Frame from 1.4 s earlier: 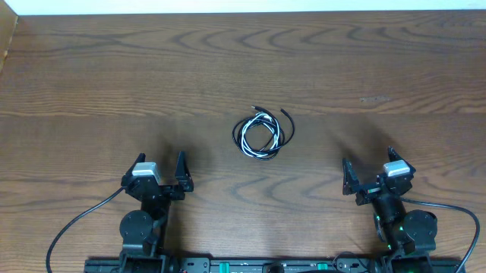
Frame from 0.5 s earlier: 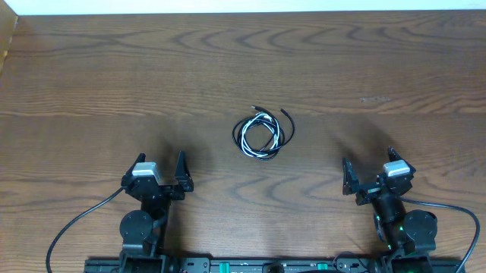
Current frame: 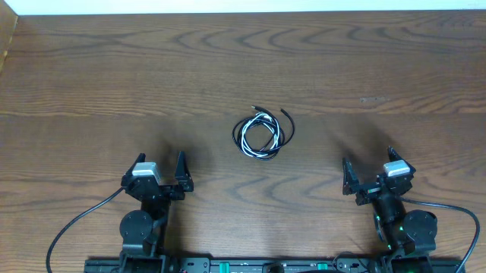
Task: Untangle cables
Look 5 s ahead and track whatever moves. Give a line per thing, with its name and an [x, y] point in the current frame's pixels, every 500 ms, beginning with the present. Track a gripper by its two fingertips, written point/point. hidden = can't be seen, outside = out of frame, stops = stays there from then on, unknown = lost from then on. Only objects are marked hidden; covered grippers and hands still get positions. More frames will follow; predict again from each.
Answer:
black cable: [263, 133] [263, 133] [263, 133] [263, 133] [263, 133] [263, 133] [264, 135] [266, 137] [273, 138] [283, 141] [292, 146]
white cable: [260, 135] [260, 135] [260, 135] [260, 135] [260, 135] [260, 135] [261, 137] [263, 139] [275, 136] [285, 140] [295, 141]
robot's left gripper: [145, 155]/[182, 153] [146, 158]/[183, 156] [148, 154]/[185, 151] [162, 146]/[198, 141] [167, 117]/[203, 112] [185, 94]/[221, 93] [218, 114]/[250, 120] [241, 132]/[246, 133] [272, 119]/[273, 120] [286, 121]/[287, 121] [301, 123]/[302, 123]
robot's right gripper: [345, 159]/[385, 149] [344, 159]/[383, 151] [344, 151]/[382, 146] [341, 147]/[378, 146] [339, 145]/[376, 144] [336, 143]/[373, 141] [336, 143]/[373, 141] [336, 144]/[373, 143] [330, 146]/[363, 143] [310, 147]/[334, 146] [306, 122]/[325, 119]

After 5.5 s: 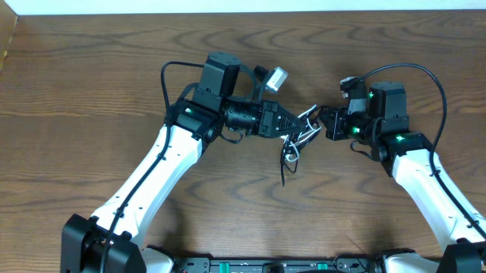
black cable: [298, 142] [272, 138] [267, 139] [266, 139] [269, 143] [277, 153] [277, 161] [278, 163] [268, 162] [262, 161] [268, 165]
white cable: [301, 135] [281, 130] [268, 130] [266, 130] [268, 135] [275, 146] [275, 152] [275, 154] [262, 157] [260, 159] [279, 161]
robot's left gripper: [304, 127]/[304, 127] [240, 119]/[246, 119] [231, 110]/[249, 111] [252, 110]/[268, 113] [262, 121]/[270, 122] [280, 136]/[281, 137] [288, 140]/[290, 140] [292, 153]/[293, 153] [260, 139]/[261, 139] [285, 133]/[286, 133] [282, 137]/[283, 138]
robot's right gripper: [320, 116]/[320, 116] [333, 163]/[333, 163] [328, 159]/[334, 160] [327, 160]/[333, 160] [327, 161]/[334, 162] [323, 138]/[332, 138] [311, 142]/[319, 142] [310, 145]/[310, 145] [337, 146]/[337, 146] [303, 133]/[315, 133] [319, 141]/[319, 141]

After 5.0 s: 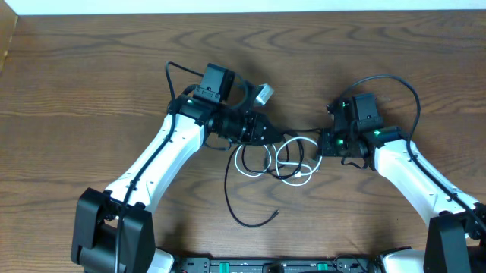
black cable: [269, 165] [279, 161] [284, 158] [284, 158] [279, 159] stops
white cable: [280, 161] [282, 171] [283, 170] [284, 170] [282, 174] [282, 174] [282, 174] [279, 176] [277, 179] [278, 187] [278, 188]
robot's left gripper: [279, 138]/[280, 138] [242, 137]/[262, 139] [237, 134]/[257, 136] [232, 146]/[253, 148] [230, 149]/[251, 150] [229, 150]/[250, 151] [230, 153]/[251, 154] [245, 159]/[266, 163] stops
robot's right gripper: [321, 143]/[321, 143] [351, 147]/[351, 147] [362, 114]/[362, 114] [408, 140]/[418, 146] [346, 154]/[363, 160] [309, 173]/[325, 175] [294, 187]/[309, 181] [297, 189]/[310, 183] [285, 199]/[299, 192] [280, 204]/[292, 197] [287, 208]/[297, 203]

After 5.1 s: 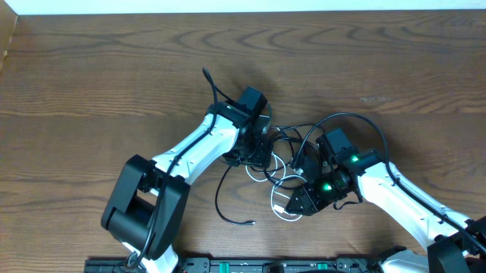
black cable: [276, 161] [276, 161] [271, 167] [257, 163] [250, 158] [248, 155] [248, 155] [247, 156] [245, 156] [260, 152] [270, 152]
white cable: [278, 188] [279, 191] [274, 184] [263, 185] [257, 187] [257, 186] [257, 185] [272, 171] [310, 140] [413, 105] [464, 109]
robot's left gripper: [248, 160]/[269, 165] [250, 162]/[270, 167] [257, 165]/[262, 166] [232, 163]/[233, 163] [238, 137]/[239, 137] [240, 132]/[241, 132] [240, 132]/[241, 132] [238, 135]/[239, 135] [223, 143]/[224, 143] [219, 143]/[220, 143] [218, 143]/[220, 143]
robot's right gripper: [288, 209]/[297, 204] [293, 207]/[293, 207] [268, 187]/[268, 187] [314, 127]/[314, 127] [303, 173]/[316, 168] [284, 197]/[296, 185] [275, 199]/[282, 193] [291, 185]/[291, 185] [363, 109]/[363, 109] outside outside

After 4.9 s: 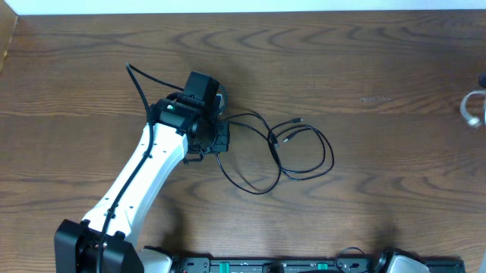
white cable: [477, 108] [410, 116] [387, 118] [377, 119] [377, 119] [376, 118] [377, 118] [381, 118] [381, 116] [380, 116] [388, 112]
robot's right gripper: outside outside outside [421, 117]/[439, 129] [387, 131]/[403, 141] [369, 133]/[385, 142] [388, 135]/[388, 135] [412, 130]/[412, 130] [355, 127]/[355, 127] [353, 123]/[353, 123] [351, 122]/[351, 122]

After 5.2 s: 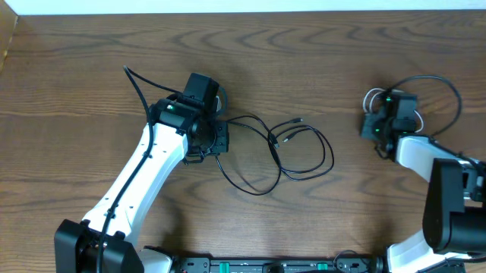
white cable: [392, 111] [405, 108] [405, 108] [405, 108] [405, 108] [405, 110] [406, 113] stops
robot's right gripper: [373, 121]/[373, 121] [437, 141]/[437, 141] [403, 122]/[412, 132] [416, 108]/[430, 120] [426, 112]/[438, 127] [428, 117]/[429, 118] [471, 104]/[471, 104] outside [475, 93]/[476, 97] [453, 85]/[474, 105] [432, 111]/[447, 126]

